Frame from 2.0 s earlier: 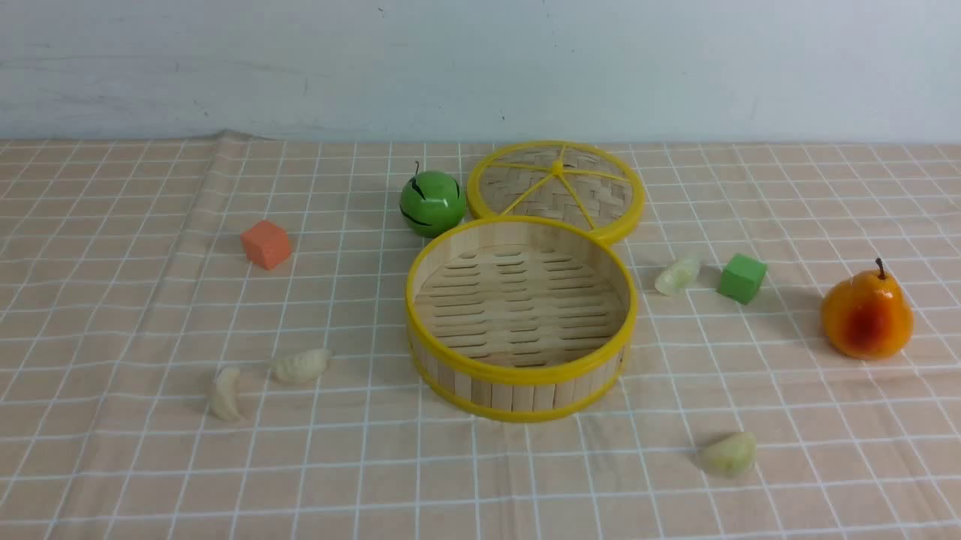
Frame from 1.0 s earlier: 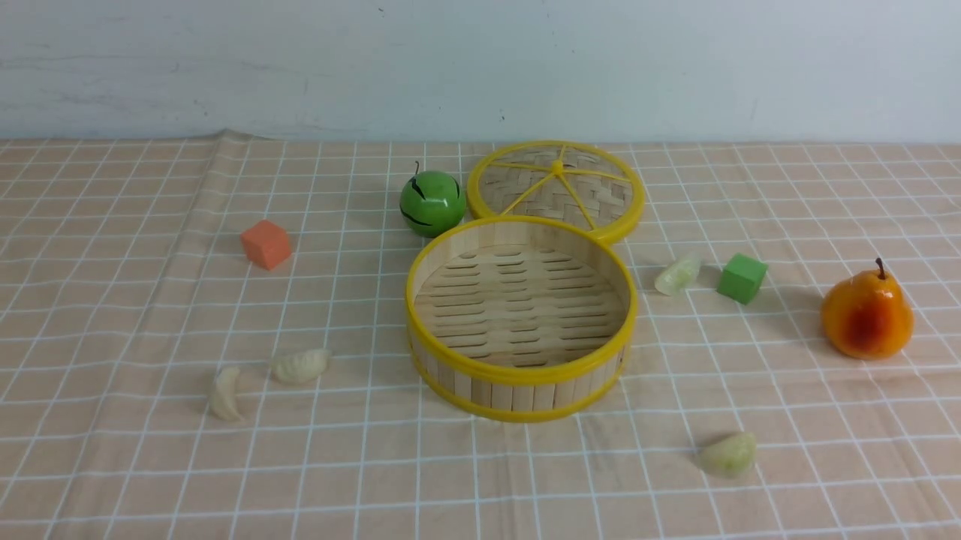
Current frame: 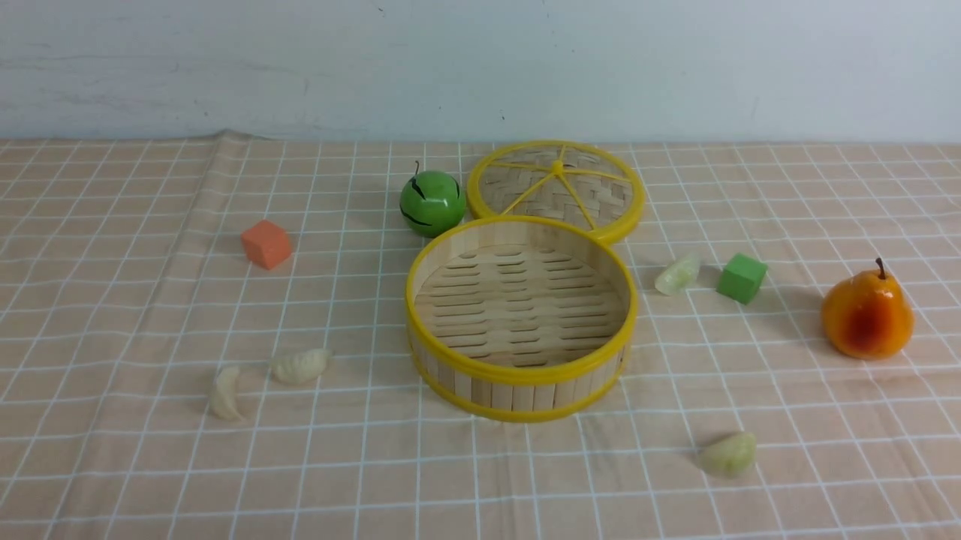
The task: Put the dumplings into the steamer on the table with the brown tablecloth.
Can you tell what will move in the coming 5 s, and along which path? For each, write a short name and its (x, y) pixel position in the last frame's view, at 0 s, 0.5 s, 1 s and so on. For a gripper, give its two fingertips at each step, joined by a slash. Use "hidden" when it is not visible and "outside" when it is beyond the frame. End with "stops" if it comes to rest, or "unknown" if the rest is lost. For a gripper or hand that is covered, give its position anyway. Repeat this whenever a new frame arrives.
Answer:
white dumpling: (225, 395) (225, 395) (225, 395) (225, 395) (225, 395) hidden hidden hidden (491, 266) stops
robot's left gripper: outside outside outside (220, 323)/(220, 323) (226, 361)/(263, 357) (248, 394)/(269, 392) (443, 249)/(464, 250) (500, 263)/(531, 265) (386, 167)/(443, 179) (303, 324)/(354, 329) (318, 365)/(338, 367)
robot's right gripper: outside outside outside outside (826, 445)/(829, 444) (819, 442)/(823, 441) (812, 438)/(817, 436) (807, 436)/(815, 434) (806, 436)/(815, 434) stops

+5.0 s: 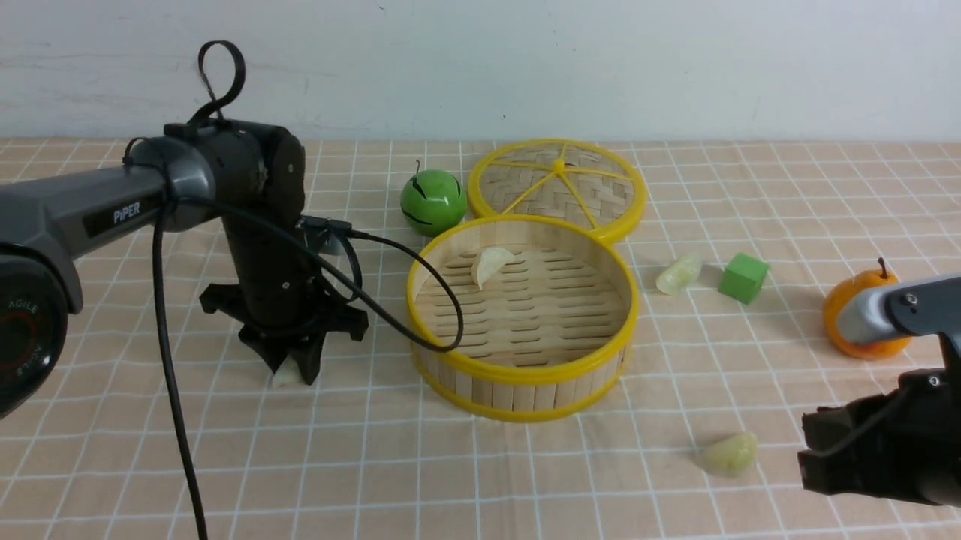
white dumpling: (291, 368) (404, 282) (486, 326) stops
pale green dumpling: (679, 274) (679, 274) (679, 274) (679, 274) (679, 274) (679, 274) (679, 274) (679, 275) (664, 276) (590, 268) hidden
robot's left gripper: (318, 365)/(338, 367) (434, 268)/(456, 267) (508, 320)/(540, 322) (478, 182)/(529, 179) (281, 126)/(281, 126) (135, 397)/(135, 397) (158, 501)/(158, 501) (156, 481)/(156, 481) (155, 475)/(156, 475) (155, 472)/(157, 472) (151, 491)/(153, 492)
robot's right gripper: (801, 431)/(815, 428) (800, 431)/(816, 427) (797, 432)/(814, 428) (797, 443)/(815, 439) (759, 480)/(777, 476) (753, 427)/(774, 420) (671, 242)/(717, 245) (659, 273)/(703, 279) (669, 270)/(699, 268) (578, 260)/(608, 253) (513, 287)/(559, 274)

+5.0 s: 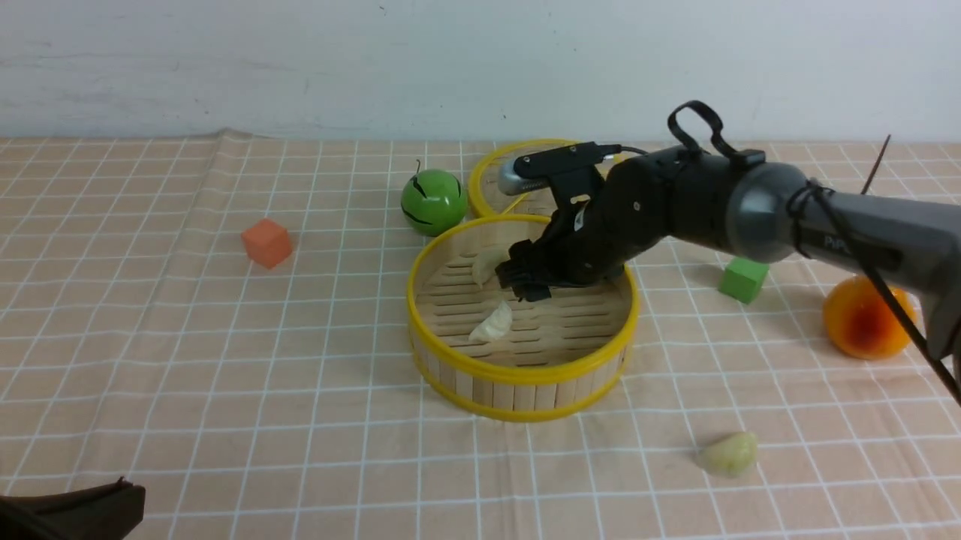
pale green dumpling: (730, 455) (730, 455) (730, 455) (715, 476) (726, 480) (723, 436) (611, 327) (577, 329) stops
robot's left gripper: (151, 491)/(153, 492) (154, 475)/(158, 476) (155, 469)/(159, 471) (151, 485)/(157, 488) (153, 472)/(160, 475) (153, 467)/(162, 470) (153, 463)/(163, 467) stops
robot's right gripper: (513, 287)/(559, 274) (645, 323)/(707, 292) (694, 444)/(764, 427) (690, 441)/(741, 441) (699, 451)/(718, 450) (702, 423)/(722, 420) (576, 241)/(593, 239) (538, 299)/(579, 297) (755, 152)/(818, 118) outside outside

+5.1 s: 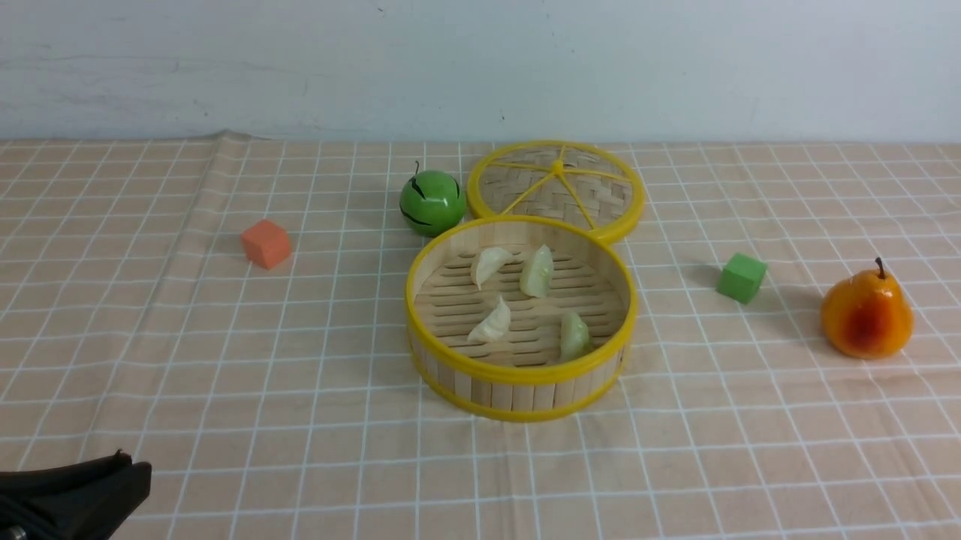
robot's left gripper: (145, 464)/(159, 469) (144, 463)/(160, 470) (143, 463)/(161, 470) (142, 462)/(162, 471) (140, 502)/(161, 511) (31, 534)/(52, 536) outside outside stops

